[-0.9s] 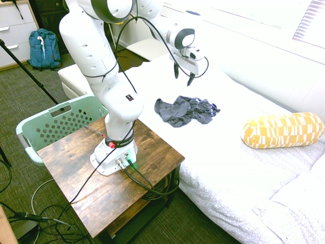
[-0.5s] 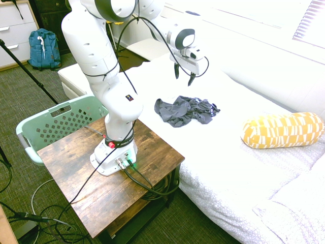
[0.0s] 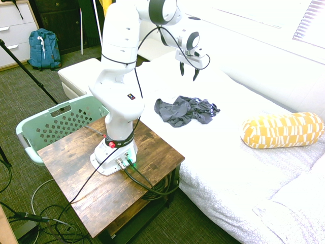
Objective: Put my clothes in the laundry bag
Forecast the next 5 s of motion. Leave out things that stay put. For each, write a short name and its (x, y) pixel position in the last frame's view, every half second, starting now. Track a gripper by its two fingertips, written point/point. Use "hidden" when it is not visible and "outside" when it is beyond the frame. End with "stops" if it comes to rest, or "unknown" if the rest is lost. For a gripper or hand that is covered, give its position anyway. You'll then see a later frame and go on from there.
dark gray garment: (185, 110) (185, 110) (185, 111) (186, 111) (186, 111) (186, 110) (186, 108) (182, 94) (159, 82) (112, 87) (77, 96)
robot gripper: (182, 76)/(193, 81) (182, 92)/(192, 98) (178, 105)/(188, 109) (178, 108)/(186, 112) (181, 108)/(184, 110) (182, 106)/(185, 108) (183, 98)/(186, 99) (175, 76)/(178, 77) (146, 60)/(149, 60) (96, 66)/(99, 65) (60, 76)/(63, 75)

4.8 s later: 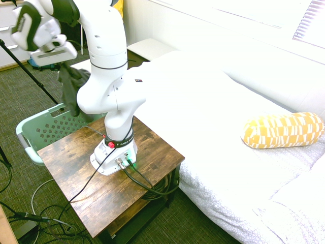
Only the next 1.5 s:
dark gray garment: (80, 93) (72, 102) hidden hidden
robot gripper: (62, 74)/(66, 73) (56, 79)/(59, 78) (56, 83)/(63, 81) (83, 69)/(95, 68)

